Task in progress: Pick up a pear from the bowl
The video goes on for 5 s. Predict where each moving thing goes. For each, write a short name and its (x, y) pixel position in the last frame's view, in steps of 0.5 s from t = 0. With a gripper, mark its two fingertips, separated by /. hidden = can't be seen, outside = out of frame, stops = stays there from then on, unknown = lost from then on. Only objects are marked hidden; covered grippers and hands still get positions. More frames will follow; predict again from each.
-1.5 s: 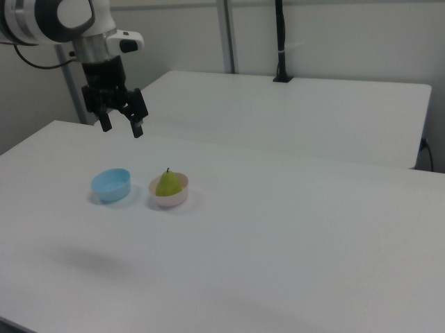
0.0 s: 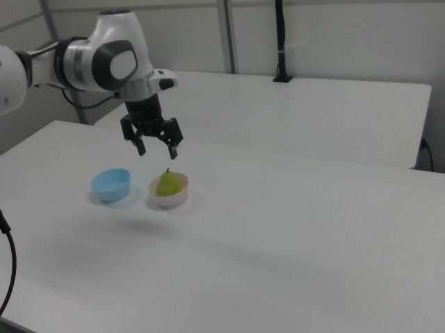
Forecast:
green pear: (168, 186) (168, 186) (168, 186) (168, 186) (167, 186) (167, 185) (171, 169) (192, 174) (222, 191) (236, 199) (241, 200)
gripper: (174, 158)/(145, 155) (181, 172)/(153, 169) (184, 181)/(157, 178) (180, 181)/(154, 179) (179, 188)/(157, 187) (177, 185)/(160, 184) (179, 164)/(162, 163) (202, 167)/(185, 165) (238, 183)/(220, 181) (251, 199)/(232, 196) (252, 187)/(224, 184)

